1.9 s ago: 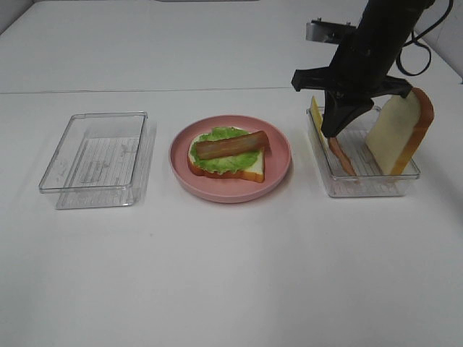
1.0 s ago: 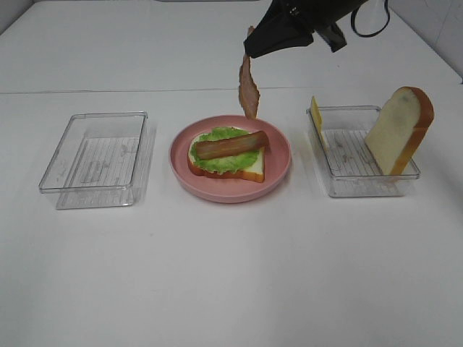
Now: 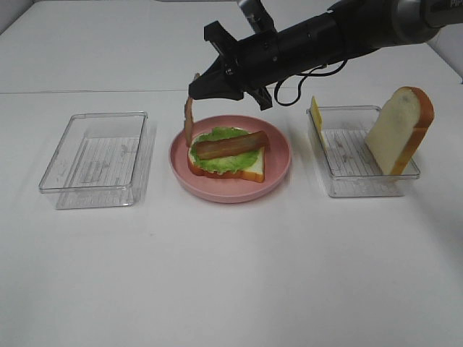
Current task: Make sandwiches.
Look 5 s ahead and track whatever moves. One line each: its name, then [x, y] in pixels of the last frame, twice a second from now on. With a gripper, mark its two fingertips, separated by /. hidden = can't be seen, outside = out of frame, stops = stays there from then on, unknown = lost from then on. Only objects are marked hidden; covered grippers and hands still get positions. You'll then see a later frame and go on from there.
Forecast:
bacon strip: [190, 113] [207, 136] [220, 131] [226, 133] [222, 142] stops
black robot gripper: [190, 90]/[192, 98] [225, 124]/[230, 129] [246, 124]/[250, 128] [253, 127]/[262, 131] [245, 119]/[275, 123] [259, 94]/[297, 96] [285, 91]/[325, 86] [299, 94]/[337, 89] [303, 109]/[338, 106] [309, 116]/[337, 114] [318, 120]/[328, 117]

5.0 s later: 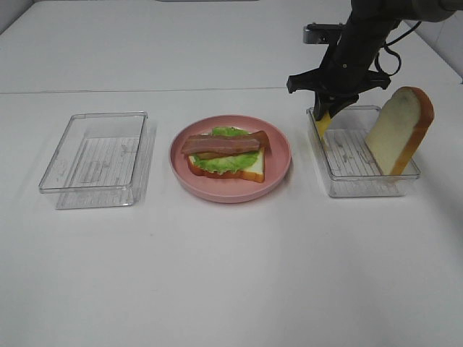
yellow cheese slice: [322, 122] [324, 123] [299, 88] [245, 90] [215, 125] [225, 135] [237, 139] [242, 147] stops
black robot gripper: [318, 120]/[328, 117] [321, 119]/[328, 116] [295, 81]/[302, 80] [243, 78]/[250, 80] [212, 114]/[219, 115] [222, 125]/[230, 126] [212, 124]/[257, 128] [239, 119]/[278, 119] [280, 85]/[325, 76] [353, 75]/[403, 69] [395, 74]/[448, 76]

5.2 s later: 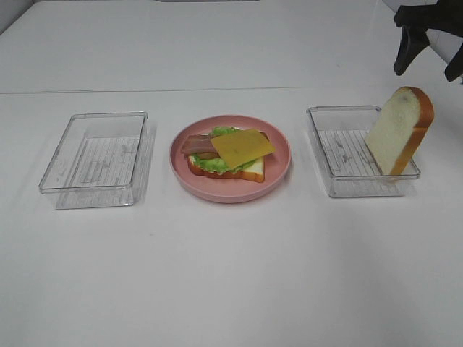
white bread slice: [400, 131] [400, 131] [400, 131] [381, 115] [351, 95] [277, 94] [223, 119] [219, 130] [225, 145] [229, 153] [229, 153]
black robot gripper: [398, 74]/[449, 80] [397, 93]/[439, 94] [397, 112]/[430, 109] [381, 97]/[410, 94] [356, 75]/[382, 73] [284, 73]/[309, 75] [231, 97]/[256, 101] [226, 107]/[251, 114] [231, 113]/[260, 125] [245, 106]/[278, 124] [282, 84]/[321, 90]

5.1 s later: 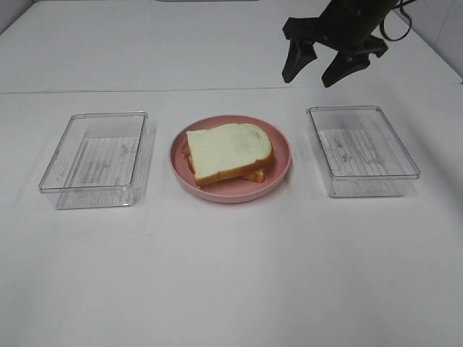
black robot gripper: [287, 81]/[326, 85] [355, 29]/[405, 25] [436, 67]/[462, 65] outside outside outside outside outside outside outside outside

